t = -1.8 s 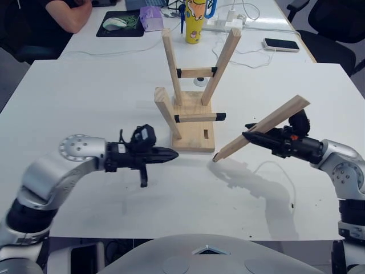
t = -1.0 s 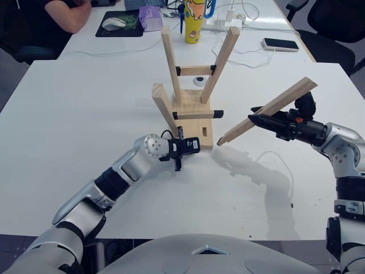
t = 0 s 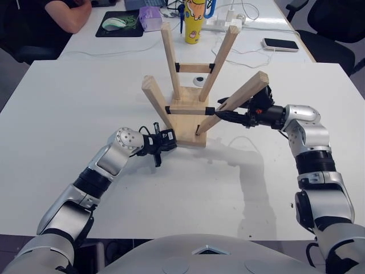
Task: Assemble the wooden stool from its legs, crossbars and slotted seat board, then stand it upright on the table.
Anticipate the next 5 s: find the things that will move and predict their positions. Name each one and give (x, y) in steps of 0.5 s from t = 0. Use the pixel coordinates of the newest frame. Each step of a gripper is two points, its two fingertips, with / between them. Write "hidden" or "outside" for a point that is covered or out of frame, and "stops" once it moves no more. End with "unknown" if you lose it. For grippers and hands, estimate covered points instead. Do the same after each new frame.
wooden stool leg: (232, 104) (228, 106) (225, 108) (219, 107) (216, 108) (214, 109) (216, 112) (214, 112) (213, 112) (216, 113) (216, 113)
left gripper: (175, 140)/(176, 143) (177, 142)/(177, 145) (178, 144)/(179, 147) (181, 147)/(182, 149) (190, 139)/(191, 140) (188, 136)/(189, 138) stops
right gripper: (214, 113)/(217, 102) (212, 117)/(214, 104) (209, 121)/(211, 107) (204, 121)/(205, 107) (201, 121)/(203, 107) (199, 122)/(202, 108) (201, 142)/(205, 129) (231, 148)/(237, 135) (252, 41)/(256, 36) (224, 39)/(227, 37) (201, 59)/(204, 55)

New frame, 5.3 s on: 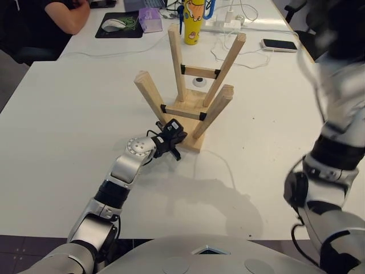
wooden stool leg: (213, 112) (213, 112) (216, 108) (219, 103) (221, 100) (222, 98) (224, 96) (225, 96) (227, 97) (227, 98) (200, 107)
wooden stool with slotted seat: (188, 96) (188, 96) (190, 93) (192, 89) (193, 87) (194, 86) (195, 85) (197, 86) (198, 86) (198, 87) (191, 93)
left gripper: (186, 132)/(187, 134) (186, 132)/(187, 134) (184, 138)/(185, 139) (181, 144)/(183, 145) (174, 141)/(176, 142) (148, 102)/(150, 103) (141, 77)/(143, 78) (145, 69)/(147, 70) (139, 82)/(141, 83) (156, 139)/(157, 141) (167, 137)/(168, 138)
right gripper: outside (238, 15)/(241, 12) (224, 59)/(226, 57) (209, 103)/(211, 101) (208, 132)/(209, 130) (258, 99)/(260, 98) (269, 72)/(272, 72) (250, 61)/(253, 60) (253, 67)/(255, 66) (223, 91)/(225, 89) (197, 117)/(198, 114)

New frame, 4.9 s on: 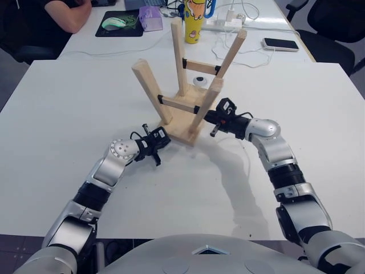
wooden stool leg: (206, 106) (176, 111) (172, 112) (176, 115) (167, 125) (169, 125) (162, 130) (152, 124) (147, 120) (156, 119) (162, 121)
wooden stool with slotted seat: (190, 91) (195, 98) (194, 99) (199, 103) (200, 112) (200, 112) (197, 118) (191, 117) (187, 117) (194, 115) (199, 115)
left gripper: (169, 139)/(170, 140) (158, 128)/(159, 130) (155, 130)/(156, 132) (161, 135)/(163, 137) (157, 141)/(159, 143) (160, 149)/(161, 151) (155, 151)/(156, 153) (139, 143)/(141, 145) (130, 138)/(132, 139) (147, 140)/(148, 142) (155, 144)/(157, 145)
right gripper: (200, 115)/(201, 113) (184, 122)/(185, 119) (240, 127)/(241, 125) (236, 126)/(237, 124) (235, 143)/(237, 140) (236, 144)/(237, 143) (235, 154)/(236, 152) (234, 155)/(235, 153) (233, 155)/(234, 153) (232, 150)/(234, 149) (234, 148)/(236, 147)

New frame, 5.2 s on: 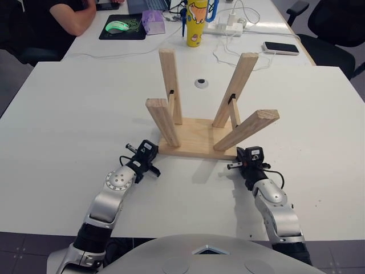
wooden stool leg: (164, 122) (167, 114) (169, 83) (170, 69) (168, 68) (167, 69) (165, 70) (164, 72) (162, 73) (159, 78) (160, 103)
wooden stool with slotted seat: (200, 115) (202, 110) (202, 101) (201, 100) (199, 100) (198, 100) (196, 99) (194, 100) (192, 102) (190, 107) (200, 134)
left gripper: (157, 146)/(159, 147) (156, 142)/(158, 143) (156, 129)/(158, 130) (154, 115)/(156, 117) (147, 111)/(150, 115) (138, 111)/(143, 119) (132, 111)/(138, 122) (140, 112)/(145, 124) (148, 113)/(152, 125) (153, 120)/(157, 132) (154, 150)/(159, 163)
right gripper: (236, 148)/(238, 147) (237, 146)/(238, 144) (241, 128)/(244, 126) (244, 114)/(246, 112) (243, 115)/(246, 111) (241, 125)/(245, 118) (238, 132)/(243, 123) (232, 132)/(236, 122) (225, 131)/(229, 121) (221, 134)/(225, 124) (240, 162)/(246, 150)

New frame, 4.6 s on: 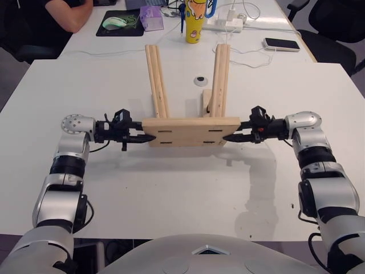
wooden stool leg: (157, 83) (161, 108) (155, 110) hidden hidden hidden hidden hidden hidden hidden hidden
wooden stool with slotted seat: (190, 112) (202, 139) (203, 140) (204, 124) (204, 119) (204, 118) (204, 118) (203, 113) (200, 89) (197, 66) (194, 52)
left gripper: (153, 127)/(156, 138) (155, 155)/(159, 169) (139, 143)/(144, 155) (145, 118)/(150, 112) (133, 106)/(128, 92) (124, 107)/(111, 92) (147, 147)/(142, 147) (166, 174)/(166, 184) (164, 145)/(165, 153) (161, 116)/(164, 121) (153, 98)/(156, 102)
right gripper: (222, 138)/(226, 127) (245, 168)/(251, 155) (265, 155)/(270, 142) (259, 122)/(262, 126) (271, 105)/(265, 116) (277, 103)/(265, 117) (244, 151)/(240, 156) (216, 182)/(218, 181) (212, 150)/(214, 148) (208, 118)/(210, 115) (214, 99)/(215, 96)

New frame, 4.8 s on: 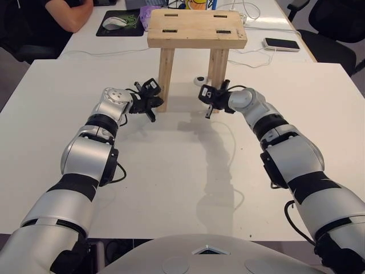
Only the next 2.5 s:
left gripper: (160, 98)/(163, 102) (142, 99)/(145, 101) (124, 99)/(127, 100) (136, 98)/(138, 98) (147, 96)/(149, 96) (154, 95)/(156, 95)
right gripper: (206, 98)/(207, 95) (226, 100)/(228, 98) (246, 102)/(248, 101) (238, 102)/(240, 101) (230, 103)/(232, 102) (225, 103)/(228, 102)

